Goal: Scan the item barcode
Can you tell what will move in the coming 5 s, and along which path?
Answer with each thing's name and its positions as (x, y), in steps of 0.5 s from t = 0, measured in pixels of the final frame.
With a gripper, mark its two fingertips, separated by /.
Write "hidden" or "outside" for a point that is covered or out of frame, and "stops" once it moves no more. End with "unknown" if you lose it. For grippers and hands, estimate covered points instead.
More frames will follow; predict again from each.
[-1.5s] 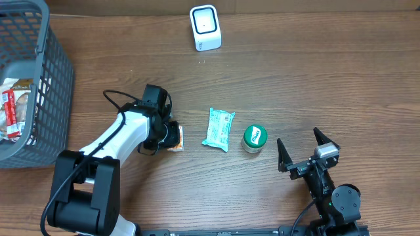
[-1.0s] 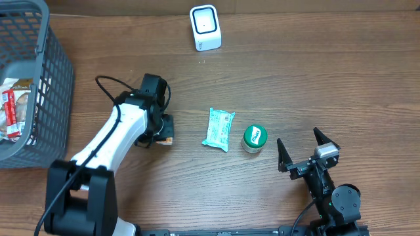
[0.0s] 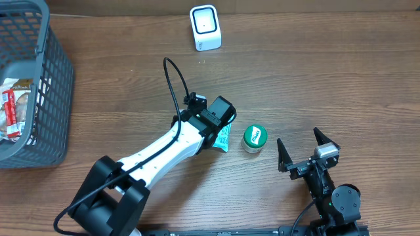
robot's left gripper: (180, 127)/(180, 127) (178, 132)/(183, 133) (177, 132)/(185, 134) (183, 128)/(190, 130) (179, 128)/(195, 131) (182, 130)/(191, 129) (189, 131)/(196, 131) (182, 117)/(202, 117) (129, 54)/(150, 48) (62, 41)/(97, 28) (1, 48)/(41, 31)

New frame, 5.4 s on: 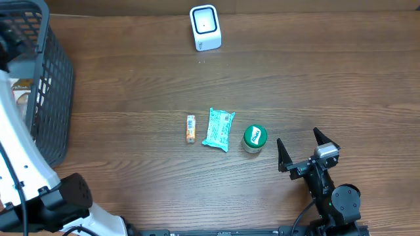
small orange packet: (191, 128) (191, 128) (191, 128) (191, 128) (191, 128) (191, 128) (191, 128) (191, 128) (191, 128) (196, 134) (198, 135)
beige snack bag: (16, 109) (16, 109) (16, 109) (16, 109) (16, 109) (16, 109) (9, 102) (7, 88) (96, 106) (127, 115) (129, 116)
red stick packet: hidden hidden hidden (10, 113) (10, 113) hidden hidden hidden (121, 102) (173, 117) (186, 121)
robot's left gripper: outside outside/(4, 68) outside/(31, 92) (12, 121)/(40, 105) (20, 121)/(35, 113) (26, 117)/(30, 115) (17, 101)/(20, 100) outside (65, 80)/(66, 80) (142, 116)/(142, 116) (125, 137)/(157, 126)

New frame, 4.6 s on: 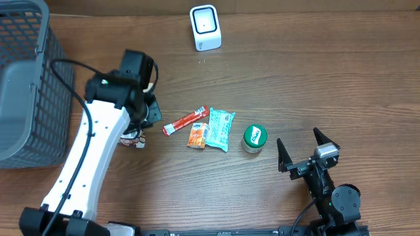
beige snack bag: (129, 116) (129, 116) (129, 116) (129, 116) (129, 116) (130, 118) (131, 122) (137, 121) (143, 120) stops
robot's left gripper: (143, 121)/(143, 121) (123, 137)/(154, 126) (101, 134)/(130, 118) (121, 149)/(147, 139) (120, 135)/(147, 130) (95, 118)/(126, 110) (122, 134)/(145, 130) (137, 125)/(161, 124) (131, 93)/(162, 93) (125, 82)/(158, 83) (126, 82)/(158, 83)

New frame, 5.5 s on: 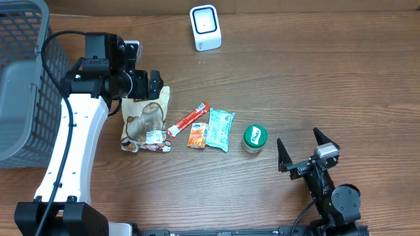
robot's right gripper: (280, 140)/(314, 129) (280, 140)/(314, 129) (280, 140)/(314, 129) (280, 140)/(314, 129) (280, 140)/(314, 129) (282, 139)/(316, 129) (278, 141)/(310, 128) (303, 133)/(339, 117) (275, 116)/(304, 106) (261, 111)/(287, 107) (261, 106)/(289, 106)

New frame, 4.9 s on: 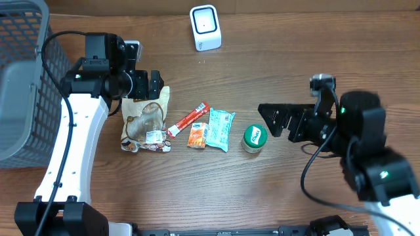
robot's right gripper: (260, 109)/(287, 107) (258, 98)/(289, 102) (246, 113)/(279, 114) (250, 121)/(283, 126) (250, 129)/(282, 133) (242, 130)/(274, 131) (239, 133)/(272, 133) (241, 141)/(271, 140) (242, 142)/(272, 141) (244, 144)/(269, 143) (246, 144)/(269, 143)

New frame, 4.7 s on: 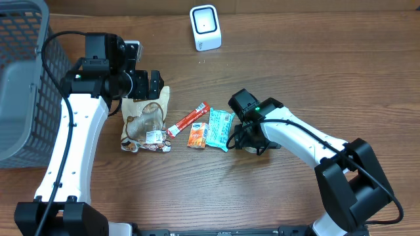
jar with green lid: (253, 139) (254, 139) (255, 139) (255, 139) (252, 138) (245, 136) (228, 144) (225, 144) (221, 143) (218, 142) (217, 142)
robot's right gripper: (244, 144)/(269, 143) (247, 144)/(268, 143) (245, 144)/(269, 143) (243, 142)/(268, 141) (249, 146)/(269, 146) (236, 135)/(255, 140) (219, 140)/(235, 150) (216, 140)/(232, 151) (211, 138)/(226, 154) (208, 137)/(221, 155) (207, 137)/(221, 154)

